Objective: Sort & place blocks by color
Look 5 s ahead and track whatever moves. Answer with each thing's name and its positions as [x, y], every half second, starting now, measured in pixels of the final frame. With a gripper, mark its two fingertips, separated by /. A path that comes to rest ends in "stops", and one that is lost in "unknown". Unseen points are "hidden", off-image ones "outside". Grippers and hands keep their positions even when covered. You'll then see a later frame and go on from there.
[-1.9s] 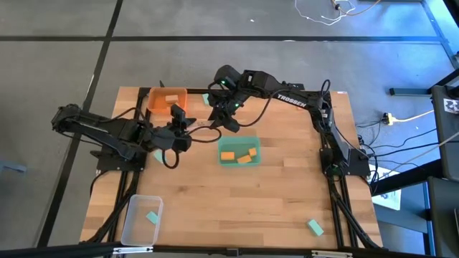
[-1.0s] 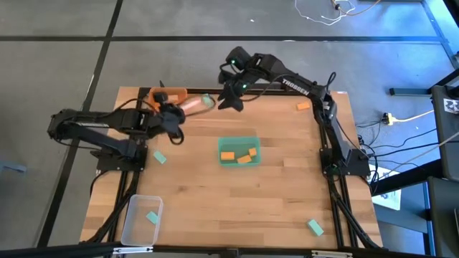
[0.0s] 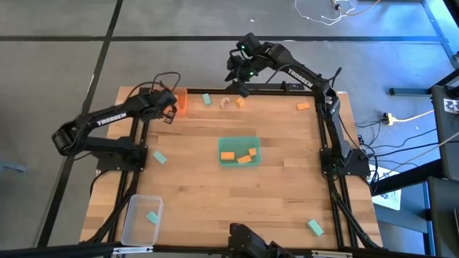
robot's left gripper: [155, 108]/[157, 109] [154, 108]/[158, 109] [159, 103]/[163, 104] [161, 132]/[163, 135] [158, 144]/[158, 148] [156, 152]/[155, 156] [160, 153]/[159, 158] [161, 150]/[160, 155] [163, 150]/[163, 155] [163, 151]/[164, 161] [162, 153]/[169, 160]
robot's right gripper: [225, 90]/[225, 81] [225, 91]/[225, 81] [226, 91]/[225, 82] [226, 94]/[225, 85] [235, 108]/[230, 101] [234, 117]/[227, 109] [229, 117]/[222, 109] [228, 116]/[221, 107] stops

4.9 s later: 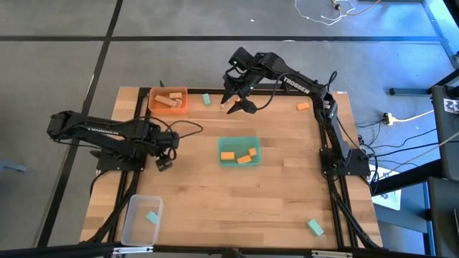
robot's left gripper: [162, 152]/[166, 161] [162, 154]/[173, 150] [156, 158]/[165, 151] [153, 161]/[162, 154] [154, 161]/[163, 154] [157, 159]/[161, 156] [156, 157]/[162, 155] [158, 155]/[164, 154] [163, 155]/[168, 155] [167, 163]/[170, 167] [143, 192]/[144, 197]

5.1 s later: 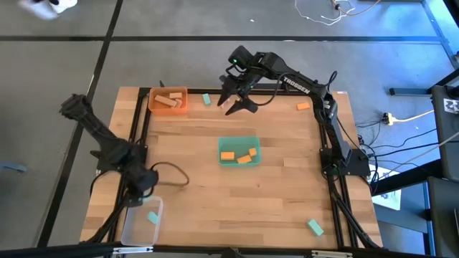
teal block: [146, 197] [144, 207] hidden hidden [141, 229] stops
teal block: [152, 217] [152, 217] [152, 217] [153, 215] [154, 209] stops
robot's left gripper: [137, 196]/[137, 202] [139, 207]/[139, 213] [141, 206]/[141, 212] [142, 204]/[143, 212] [142, 204]/[143, 211] [155, 176]/[157, 182] [163, 160]/[164, 166] [164, 153]/[165, 160] [165, 157]/[164, 164] [168, 157]/[167, 164] [170, 155]/[170, 162]
robot's right gripper: [226, 115]/[218, 106] [226, 116]/[218, 108] [227, 117]/[219, 108] [227, 117]/[219, 109] [239, 122]/[232, 115] [254, 127]/[249, 117] [286, 151]/[290, 141] [303, 187]/[311, 178] [280, 209]/[286, 203] [289, 218]/[296, 213] [301, 218]/[310, 213]

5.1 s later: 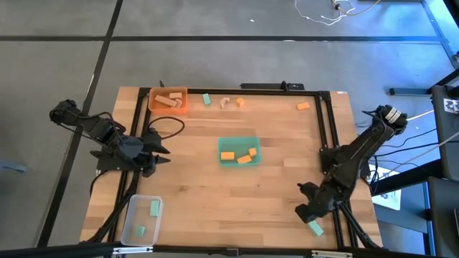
teal block: [315, 227] [315, 227] [315, 227] hidden hidden hidden hidden hidden [269, 206] [258, 197] [244, 185]
robot's left gripper: [170, 154]/[170, 161] [172, 151]/[173, 158] [173, 151]/[174, 158] [173, 151]/[174, 158] [173, 152]/[174, 158] [173, 152]/[174, 158] [173, 152]/[174, 158] [173, 151]/[174, 158] [173, 151]/[174, 157] [176, 148]/[174, 157] [183, 149]/[181, 157]
robot's right gripper: [307, 221]/[316, 216] [316, 230]/[326, 223] [316, 229]/[325, 222] [317, 231]/[326, 223] [311, 235]/[318, 227] [308, 232]/[316, 225] [308, 230]/[315, 224] [307, 228]/[311, 224] [274, 214]/[277, 210] [244, 192]/[246, 187] [224, 175]/[224, 170]

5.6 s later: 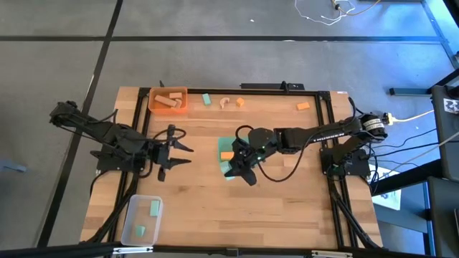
teal block: [227, 171] [230, 174] [232, 176] [234, 178] [234, 178] [235, 178] [235, 178] [235, 178] [235, 178] [235, 178] [243, 173]
robot's left gripper: [194, 152]/[192, 161] [194, 153]/[192, 161] [194, 153]/[192, 161] [194, 153]/[192, 161] [194, 153]/[192, 161] [193, 154]/[191, 161] [194, 151]/[191, 161] [194, 147]/[192, 158] [194, 147]/[192, 158] [195, 147]/[193, 158] [205, 152]/[202, 163]
robot's right gripper: [224, 176]/[224, 171] [227, 179]/[226, 174] [231, 182]/[230, 177] [232, 183]/[231, 178] [232, 183]/[231, 178] [234, 184]/[232, 178] [234, 184]/[232, 178] [234, 184]/[232, 178] [234, 183]/[232, 178] [234, 183]/[232, 178] [241, 180]/[241, 174]

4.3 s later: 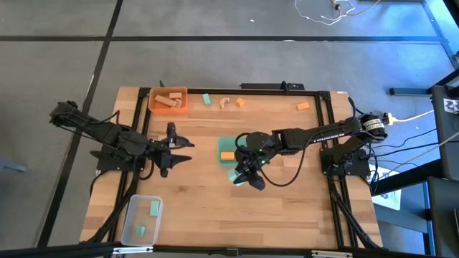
teal block: [235, 178] [239, 175] [246, 172] [245, 171] [242, 171] stops
robot's left gripper: [194, 146]/[192, 158] [198, 149]/[196, 160] [216, 157]/[213, 168] [232, 167]/[228, 175] [246, 173]/[241, 179] [244, 171]/[237, 177] [245, 168]/[239, 175] [246, 169]/[241, 175] [246, 171]/[241, 178] [244, 166]/[241, 175] [241, 168]/[238, 176]
robot's right gripper: [234, 183]/[232, 178] [237, 183]/[236, 178] [245, 176]/[244, 169] [245, 178]/[245, 172] [246, 179]/[245, 173] [247, 178]/[246, 172] [246, 178]/[245, 172] [247, 178]/[246, 172] [246, 178]/[245, 172] [244, 178]/[242, 172] [244, 181]/[242, 175]

